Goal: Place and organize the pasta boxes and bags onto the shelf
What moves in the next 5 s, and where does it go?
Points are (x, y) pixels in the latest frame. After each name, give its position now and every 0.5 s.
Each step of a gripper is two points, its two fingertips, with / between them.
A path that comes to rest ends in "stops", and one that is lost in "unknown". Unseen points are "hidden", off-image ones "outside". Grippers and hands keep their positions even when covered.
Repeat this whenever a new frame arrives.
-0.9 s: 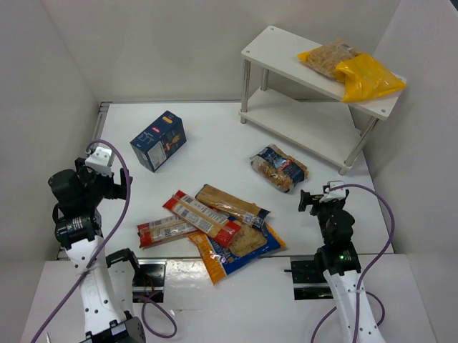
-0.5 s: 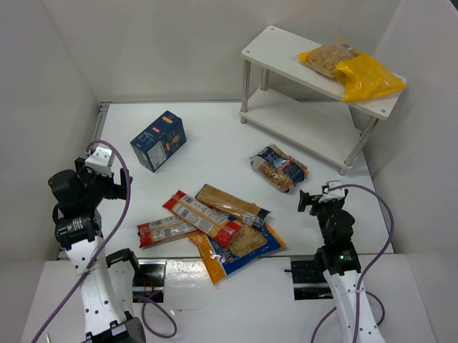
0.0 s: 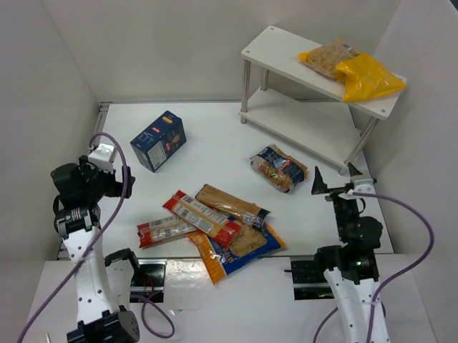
clear spaghetti pack with dark blue end: (232, 206) (232, 206) (232, 206) (232, 206) (232, 206) (230, 206) (233, 185) (240, 169) (251, 150) (264, 131) (288, 129)
blue and orange pasta bag: (235, 244) (235, 244) (235, 244) (235, 244) (236, 243) (234, 238) (237, 233) stops
robot's left gripper: (109, 171)/(135, 177) (123, 172)/(147, 180) (103, 172)/(130, 175) stops
robot's right gripper: (316, 165)/(347, 161) (294, 147)/(320, 137) (255, 200)/(269, 178) (242, 210)/(249, 188) (232, 219)/(237, 198) (232, 215)/(234, 208) (233, 196)/(236, 188) (242, 174)/(247, 166) (258, 164)/(266, 160) (266, 142)/(276, 140) (288, 137)/(298, 136)

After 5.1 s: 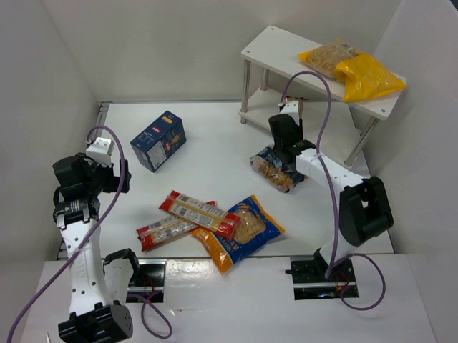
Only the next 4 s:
clear spaghetti pack with dark blue end: (293, 129) (304, 131) (313, 129) (329, 134) (338, 138) (340, 143) stops
robot's right gripper: (289, 138)/(299, 138) (301, 140)/(311, 139) (312, 137)/(320, 137) (327, 139)/(335, 139) (336, 140)/(344, 141) (334, 139)/(349, 142) (314, 136)/(333, 138) (258, 165)/(278, 150) (243, 200)/(257, 184)

